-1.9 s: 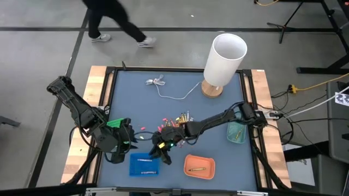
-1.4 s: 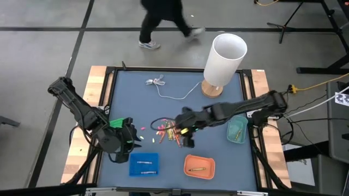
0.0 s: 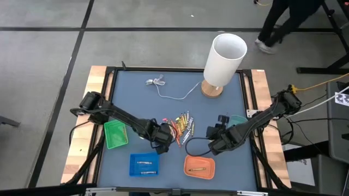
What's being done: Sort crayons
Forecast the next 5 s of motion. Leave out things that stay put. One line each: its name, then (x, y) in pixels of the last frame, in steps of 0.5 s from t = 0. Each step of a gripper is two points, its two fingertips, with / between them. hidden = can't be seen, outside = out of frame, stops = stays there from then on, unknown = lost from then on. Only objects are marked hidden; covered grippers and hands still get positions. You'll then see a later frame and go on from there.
silver crayon: (185, 138) (185, 138) (185, 138) (187, 139) (191, 141) stops
robot's left gripper: (161, 136)/(162, 139) (163, 136)/(164, 139) (163, 136)/(164, 139) (162, 137)/(164, 140) (163, 138)/(163, 138) (159, 135)/(159, 135) (136, 131)/(136, 131) (120, 135)/(120, 135) (115, 132)/(116, 133) stops
robot's right gripper: (213, 133)/(214, 129) (210, 136)/(211, 132) (210, 135)/(211, 131) (210, 135)/(211, 132) (208, 136)/(209, 133) (205, 138)/(206, 134) (204, 136)/(205, 132) (203, 136)/(204, 132) (197, 134)/(198, 130) stops

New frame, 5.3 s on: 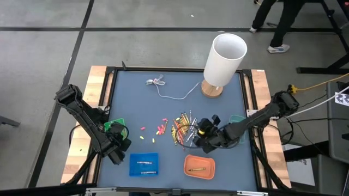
robot's right gripper: (195, 126)/(197, 124) (195, 125)/(197, 123) (196, 128)/(198, 126) (196, 128)/(198, 126) (197, 127)/(197, 127) (197, 127)/(198, 127) (194, 136)/(195, 135) (198, 161)/(198, 160) (200, 165)/(200, 164) (200, 165)/(200, 164) (198, 164)/(198, 159)

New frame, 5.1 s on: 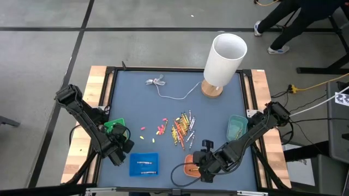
robot's left gripper: (120, 134)/(123, 136) (124, 136)/(127, 138) (140, 131)/(142, 133) (157, 124)/(158, 127) (162, 122)/(164, 124) (165, 124)/(167, 126) (166, 127)/(167, 129) (166, 127)/(168, 129) (166, 128)/(167, 128) (168, 130)/(169, 130) (176, 142)/(176, 142)
robot's right gripper: (197, 164)/(198, 159) (198, 165)/(198, 158) (198, 165)/(198, 158) (198, 165)/(198, 158) (198, 164)/(198, 158) (197, 164)/(198, 157) (197, 164)/(198, 157) (197, 163)/(198, 157) (203, 156)/(203, 150) (197, 145)/(198, 139) (186, 147)/(186, 141)

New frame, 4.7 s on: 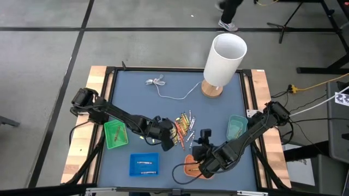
yellow crayon: (174, 138) (177, 138) (180, 139) (180, 139) (180, 139) (181, 140) (181, 140) (196, 135) (215, 129) hidden hidden
robot's left gripper: (172, 134)/(172, 134) (177, 143)/(177, 144) (180, 146)/(180, 146) (181, 148)/(181, 148) (181, 148)/(181, 148) (181, 148)/(181, 148) (180, 149)/(180, 150) (179, 148)/(179, 152) stops
robot's right gripper: (194, 146)/(194, 140) (184, 148)/(184, 142) (184, 148)/(183, 142) (185, 148)/(184, 144) (184, 147)/(184, 146) (184, 147)/(184, 146) (185, 148)/(184, 147) (194, 143)/(194, 142) (219, 127)/(220, 126) (238, 123)/(239, 122) (239, 127)/(240, 126)

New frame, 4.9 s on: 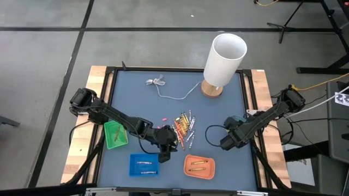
silver crayon: (191, 142) (191, 142) (191, 142) (191, 142) (191, 142) hidden hidden hidden hidden hidden (159, 148)
robot's left gripper: (177, 147)/(177, 151) (177, 147)/(177, 151) (175, 148)/(175, 151) (173, 147)/(172, 151) (172, 148)/(172, 151) (170, 151)/(170, 155) (170, 151)/(170, 155) (170, 151)/(170, 155) (161, 142)/(161, 146) (150, 135)/(150, 139) (146, 129)/(146, 133)
robot's right gripper: (239, 127)/(240, 126) (237, 127)/(240, 124) (237, 127)/(240, 123) (224, 129)/(226, 125) (200, 139)/(201, 134) (192, 143)/(191, 138) (194, 144)/(192, 139) (194, 142)/(194, 140) (190, 142)/(190, 141) (173, 142)/(172, 142) (156, 148)/(156, 148)

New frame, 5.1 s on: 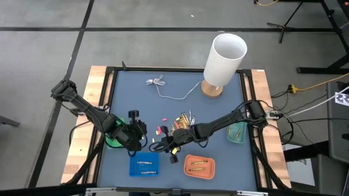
silver crayon: (156, 149) (152, 155) (152, 155) (145, 158) stops
robot's left gripper: (147, 127)/(147, 131) (148, 120)/(149, 124) (149, 119)/(149, 123) (149, 119)/(150, 123) (154, 121)/(155, 125) (169, 135)/(168, 139) (176, 142)/(174, 145) (175, 137)/(173, 140) stops
robot's right gripper: (154, 150)/(154, 149) (152, 155)/(152, 154) (152, 155)/(152, 154) (153, 157)/(151, 152) (168, 152)/(166, 146) (189, 139)/(187, 133) (200, 126)/(200, 120) stops

